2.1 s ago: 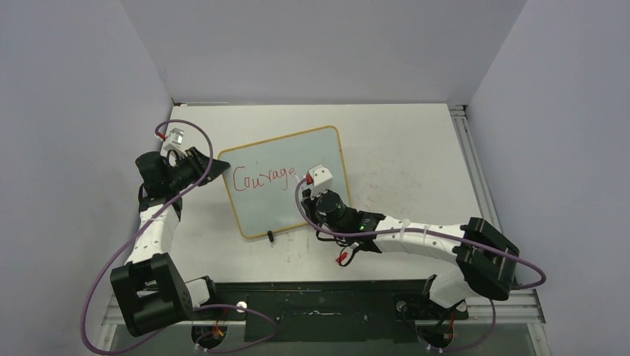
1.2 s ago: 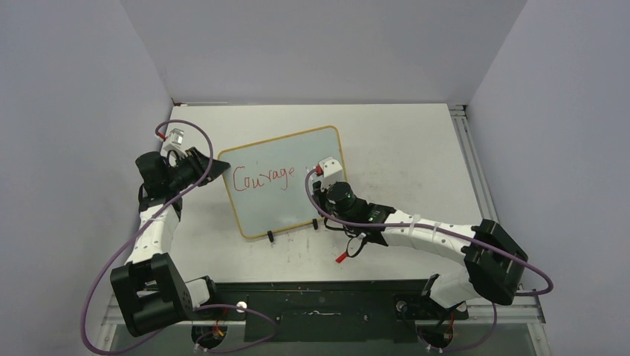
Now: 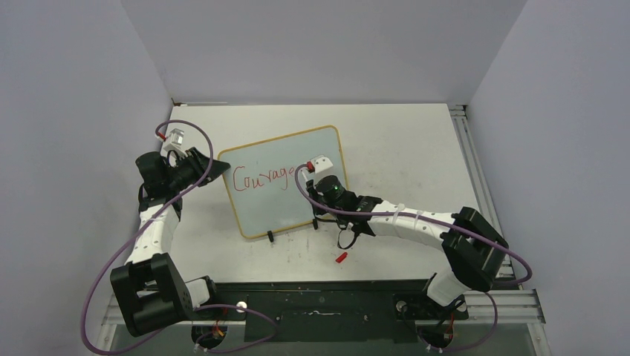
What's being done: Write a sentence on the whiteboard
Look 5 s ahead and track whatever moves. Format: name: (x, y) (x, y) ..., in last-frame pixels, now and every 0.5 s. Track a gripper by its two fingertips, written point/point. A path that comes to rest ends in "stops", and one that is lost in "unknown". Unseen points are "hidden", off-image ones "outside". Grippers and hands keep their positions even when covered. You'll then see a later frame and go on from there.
white marker pen with red tip: (308, 182) (312, 180) (310, 175) (306, 176) (307, 178) (310, 185) (311, 186) (312, 186) (316, 197) (320, 222) (325, 252)
robot's left gripper: (224, 165)/(228, 163) (224, 165)/(228, 164) (224, 165)/(228, 164) (224, 165)/(228, 164) (224, 165)/(228, 164) (224, 165)/(228, 164) (224, 165)/(228, 164) (222, 166)/(228, 164) (200, 166)/(219, 162) (239, 165)/(260, 179) (282, 223)/(287, 246)
robot's right gripper: (311, 198)/(315, 196) (315, 195)/(319, 194) (310, 188)/(314, 186) (310, 191)/(313, 190) (309, 193)/(313, 191) (313, 202)/(316, 201) (314, 206)/(318, 205) (316, 207)/(320, 205) (320, 197)/(323, 195) (321, 239)/(323, 237) (322, 269)/(324, 268)

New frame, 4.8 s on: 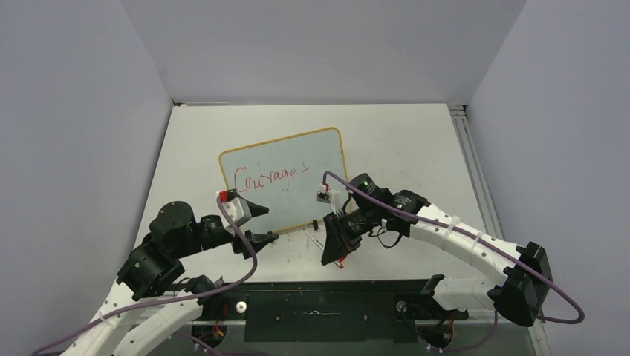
white marker pen with red tip: (325, 250) (326, 256) (327, 261) (328, 256) (330, 253) (327, 254) (324, 249) (332, 232) (337, 209) (334, 183) (327, 180)
robot's left gripper: (270, 210)/(280, 233) (306, 247)/(307, 270) (316, 250)/(316, 271) (316, 264)/(316, 268) (313, 258)/(313, 261) (316, 256)/(316, 260) (316, 257)/(316, 260) (316, 251)/(317, 261) (266, 187)/(284, 204) (220, 170)/(244, 174) (218, 173)/(240, 173)
robot's right gripper: (323, 262)/(325, 261) (318, 271)/(319, 271) (321, 280)/(322, 280) (323, 280)/(325, 279) (325, 263)/(335, 253) (327, 251)/(336, 244) (316, 262)/(322, 257) (321, 253)/(323, 252) (334, 210)/(337, 208) (329, 182)/(332, 181) (325, 179)/(328, 178)

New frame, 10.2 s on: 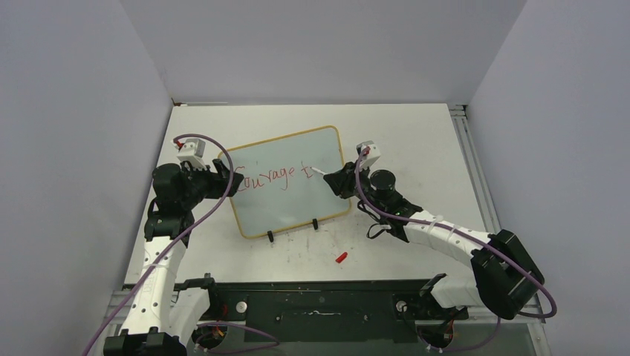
white marker pen with red tip: (328, 176) (329, 180) (331, 182) (332, 180) (333, 177) (339, 171) (345, 166) (345, 169) (346, 177) (348, 183) (349, 181)
robot's right gripper: (326, 176)/(329, 175) (326, 179)/(329, 178) (331, 181)/(334, 180) (330, 178)/(333, 177) (327, 177)/(330, 177) (340, 167)/(343, 166) (342, 166)/(345, 165) (342, 167)/(345, 166) (343, 178)/(347, 177) stops

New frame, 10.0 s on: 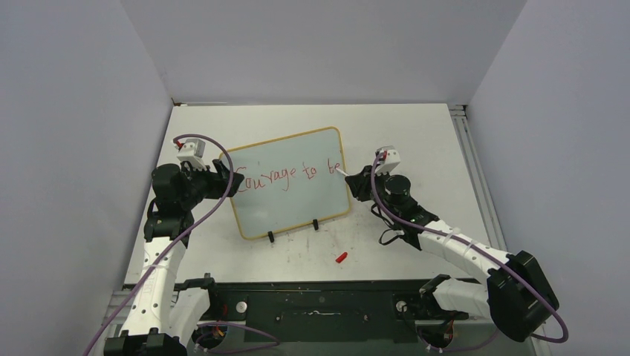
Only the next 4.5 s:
white marker pen with red tip: (350, 178) (355, 180) (350, 187) (340, 198) (329, 208) (322, 211) (319, 208) (320, 207) (325, 209) (329, 210)
robot's right gripper: (348, 177)/(351, 177) (351, 181)/(354, 180) (354, 179)/(357, 178) (349, 185)/(352, 184) (326, 208)/(329, 206) (318, 210)/(321, 209) (316, 206)/(319, 205) (317, 205)/(320, 204) (323, 214)/(326, 212) (326, 209)/(329, 207)

